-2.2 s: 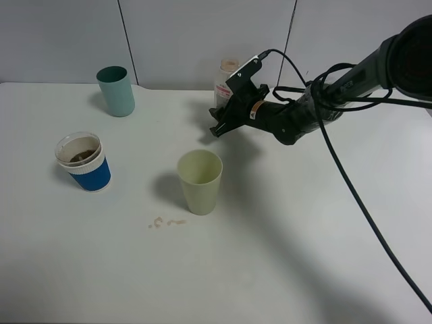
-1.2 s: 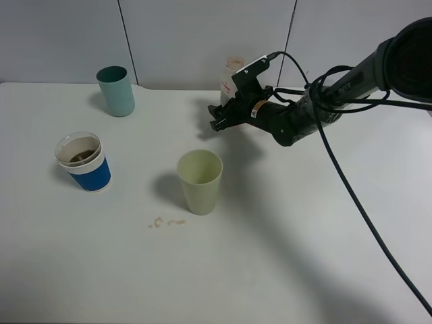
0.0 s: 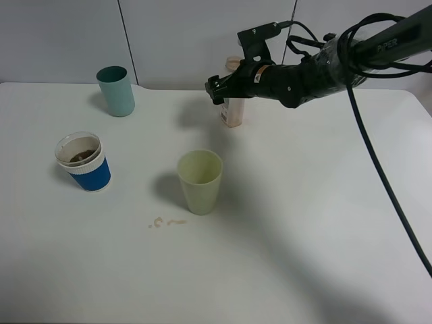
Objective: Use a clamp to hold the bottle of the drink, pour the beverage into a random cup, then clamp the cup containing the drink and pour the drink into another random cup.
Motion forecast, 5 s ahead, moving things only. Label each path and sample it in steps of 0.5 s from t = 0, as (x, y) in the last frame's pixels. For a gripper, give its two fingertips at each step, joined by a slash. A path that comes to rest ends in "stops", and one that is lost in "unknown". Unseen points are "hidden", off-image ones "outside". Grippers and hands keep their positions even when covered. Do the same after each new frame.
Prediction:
right gripper: (207, 84)/(244, 78) (209, 60)/(248, 54) (220, 7)/(259, 1) outside outside (371, 9)/(429, 3) outside outside outside outside outside

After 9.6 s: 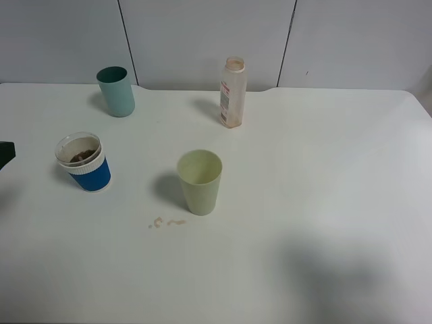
left gripper: (14, 148)/(0, 140) (26, 175)/(0, 166) (29, 182)/(0, 173) (45, 183)/(2, 174) (77, 187)/(26, 178) (94, 196)/(43, 185) (98, 197)/(49, 185) (104, 193)/(57, 180) (108, 186)/(61, 174) (111, 180)/(65, 168) (115, 174)/(69, 162)

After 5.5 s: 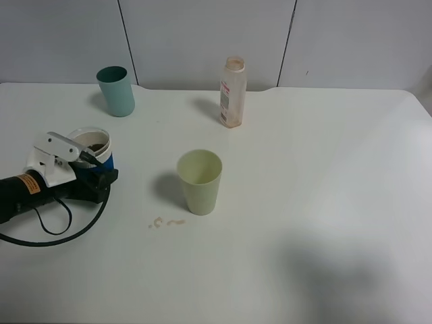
blue and white cup: (92, 157) (94, 157) (83, 132) (72, 114) (67, 88) (41, 69) (40, 68) (51, 64) (63, 60) (72, 66) (74, 64)
left gripper: (117, 174)/(76, 163) (119, 175)/(77, 164) (110, 151)/(67, 140) (96, 136)/(56, 126) (90, 110)/(51, 100) (62, 89)/(24, 80) (59, 88)/(24, 79) (68, 83)/(35, 72) (77, 78)/(49, 67) (85, 84)/(59, 71) (85, 82)/(62, 66)

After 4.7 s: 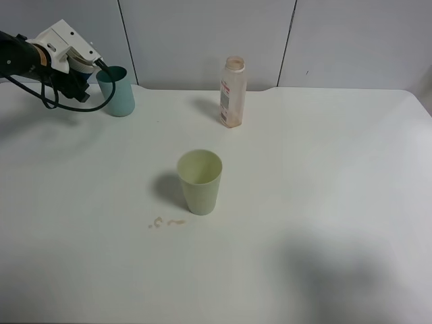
blue and white cup: (76, 69) (72, 60) stops
left gripper: (88, 86)/(63, 72) (82, 78)/(60, 62) (85, 78)/(65, 61) (83, 79)/(65, 60) (81, 80)/(66, 59) (80, 81)/(67, 58) (79, 82)/(68, 56) (78, 82)/(68, 55) stops

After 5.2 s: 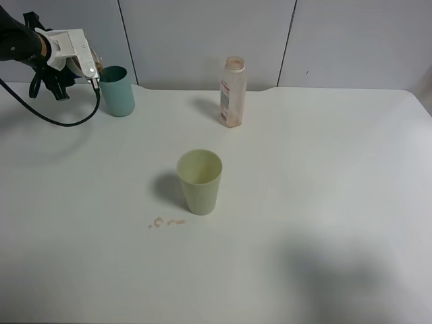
blue and white cup: (75, 61) (75, 61) (74, 61) (74, 61) (74, 61) (74, 61) (74, 55) (74, 55) (74, 56) (76, 54) (81, 49)
left gripper: (75, 83)/(69, 53) (74, 83)/(69, 52) (74, 84)/(69, 52) (74, 84)/(69, 52) (73, 83)/(69, 51) (73, 83)/(69, 51) (72, 78)/(69, 45) (71, 78)/(69, 45) (70, 79)/(70, 45) (72, 77)/(72, 43) (77, 72)/(78, 38)

